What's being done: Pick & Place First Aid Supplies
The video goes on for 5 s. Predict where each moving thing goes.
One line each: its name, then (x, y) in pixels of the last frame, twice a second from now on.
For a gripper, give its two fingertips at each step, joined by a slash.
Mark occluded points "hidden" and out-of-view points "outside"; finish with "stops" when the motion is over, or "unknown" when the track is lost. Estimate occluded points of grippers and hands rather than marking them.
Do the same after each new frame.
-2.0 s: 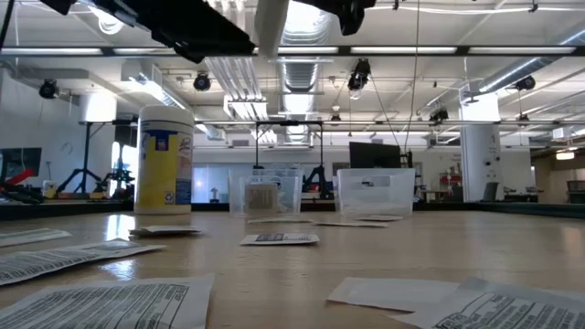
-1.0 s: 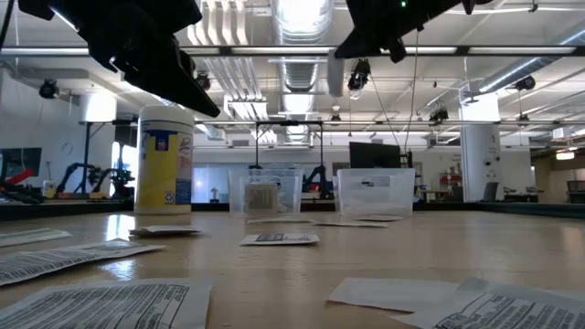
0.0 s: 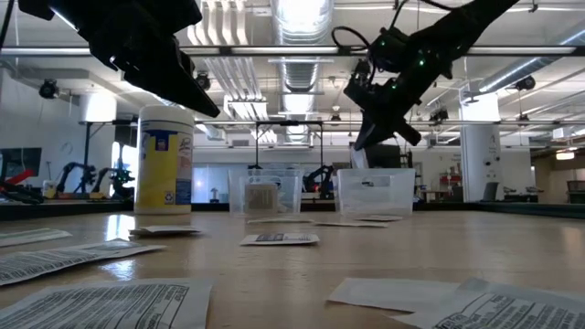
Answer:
white wrapped bandage: (360, 163) (358, 184) (357, 203) stops
robot's left gripper: (217, 114)/(213, 112) (217, 114)/(213, 112) (212, 119)/(208, 118) (206, 125)/(202, 125) (163, 152)/(154, 146) (144, 168)/(121, 170) (168, 178)/(142, 184) (162, 211)/(133, 223) (126, 196)/(99, 195) outside outside
robot's right gripper: (355, 151)/(355, 151) (358, 170)/(359, 171) (358, 156)/(366, 160) (354, 105)/(359, 112) (356, 86)/(359, 92) (356, 108)/(360, 113) (352, 110)/(356, 115) stops

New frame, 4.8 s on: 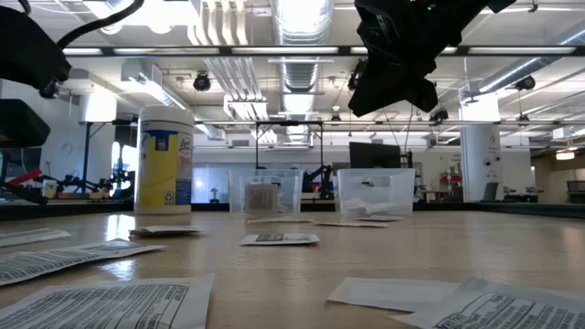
long yellow-striped bandage packet: (20, 238) (20, 238) (20, 238) (20, 238) (20, 238) (20, 238) (20, 238) (34, 236) stops
robot's right gripper: (352, 109)/(355, 114) (352, 109)/(355, 114) (354, 113)/(357, 116) (354, 113)/(357, 116) (354, 113)/(357, 116) (354, 113)/(357, 116) (354, 113)/(357, 116) (354, 113)/(357, 116) (354, 112)/(356, 116) (354, 112)/(356, 116) (355, 92)/(357, 97)

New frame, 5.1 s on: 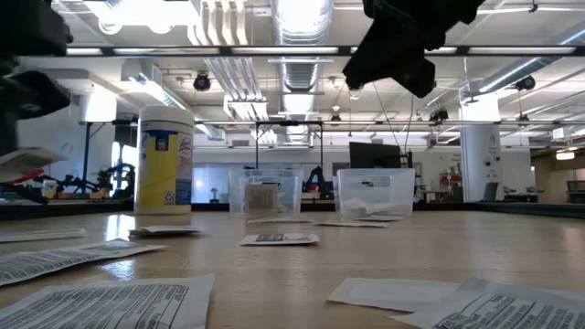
small printed sachet: (22, 164) (135, 123) (190, 107) (205, 83) (207, 76) (210, 65) (213, 59) (216, 61) (221, 66) (236, 86) (269, 89)
robot's left gripper: (6, 174)/(6, 174) (141, 121)/(141, 121) (184, 114)/(184, 114) (200, 88)/(200, 88) (199, 84)/(199, 84) (202, 72)/(202, 72) (207, 64)/(207, 64) (207, 65)/(207, 65) (209, 68)/(209, 68) (205, 66)/(215, 69) (204, 53)/(215, 53)
robot's right gripper: (346, 77)/(348, 83) (311, 99)/(313, 105) (239, 56)/(248, 71) (215, 44)/(224, 54) (229, 54)/(238, 60) (226, 50)/(236, 57) (216, 32)/(225, 39) (225, 46)/(225, 46) (230, 56)/(230, 56) (244, 74)/(244, 74) (273, 76)/(273, 76)

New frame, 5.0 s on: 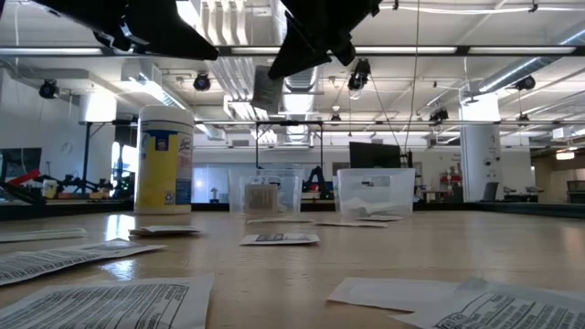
small printed sachet: (268, 90) (279, 83) (279, 105) (279, 127) (282, 161) (283, 198) stops
robot's left gripper: (204, 54)/(216, 54) (198, 56)/(205, 51) (200, 80)/(207, 73) (184, 71)/(181, 55) (147, 92)/(136, 74) (131, 103)/(119, 86) (113, 117)/(98, 98) (110, 134)/(95, 124) (69, 193)/(44, 191) (84, 222)/(63, 231) (77, 234)/(62, 241)
robot's right gripper: (272, 76)/(273, 76) (284, 73)/(284, 73) (284, 91)/(284, 91) (284, 118)/(284, 118) (281, 129)/(284, 130) (276, 108)/(283, 114) (286, 65)/(290, 71) (321, 71)/(323, 76) (340, 94)/(342, 98) stops

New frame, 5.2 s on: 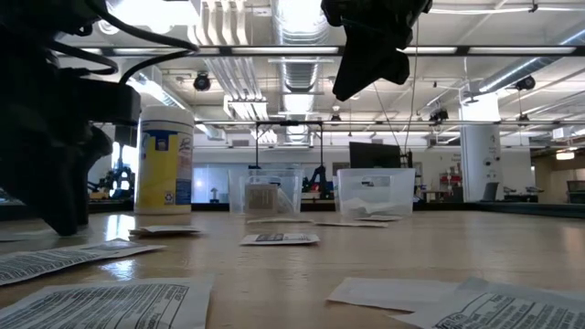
long yellow-striped bandage packet: (38, 235) (46, 220) (54, 205) (130, 142) (202, 81) (238, 42) (256, 18) (264, 6) (268, 10) stops
robot's left gripper: (75, 235)/(66, 240) (72, 215)/(71, 216) (98, 174)/(98, 174) (160, 102)/(160, 102) (206, 53)/(206, 53) (238, 7)/(238, 7) outside outside outside stops
robot's right gripper: (339, 94)/(341, 97) (339, 94)/(341, 97) (341, 89)/(343, 93) (349, 82)/(351, 86) (307, 60)/(310, 71) (278, 24)/(282, 36) (276, 22)/(280, 33) (278, 30)/(279, 30) (283, 42)/(283, 42) (275, 28)/(275, 28) (266, 12)/(269, 20)

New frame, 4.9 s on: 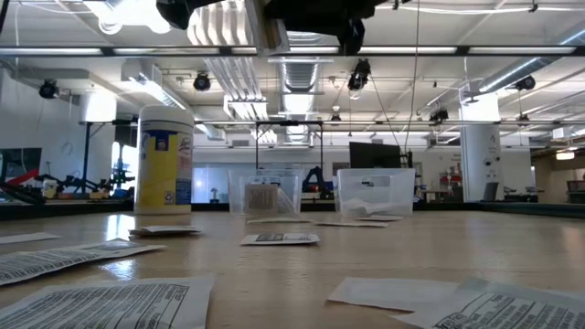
long yellow-striped bandage packet: (268, 15) (266, 8) (273, 29) (331, 57) (356, 80) (361, 133) (364, 160) (366, 188) (367, 205) stops
robot's left gripper: outside outside outside (239, 29)/(245, 25) (209, 55)/(213, 51) (193, 80)/(196, 77) (191, 83)/(194, 80) (190, 86)/(192, 81) (177, 101)/(173, 94) (146, 114)/(116, 108) (146, 175)/(107, 184)
robot's right gripper: (267, 15)/(270, 23) (266, 14)/(266, 14) (273, 32)/(273, 32) (330, 64)/(330, 64) (355, 86)/(355, 86) (360, 135)/(360, 135) (368, 166)/(368, 166) (366, 160)/(373, 161) (366, 116)/(372, 119) (380, 121)/(383, 123) (376, 121)/(380, 124)

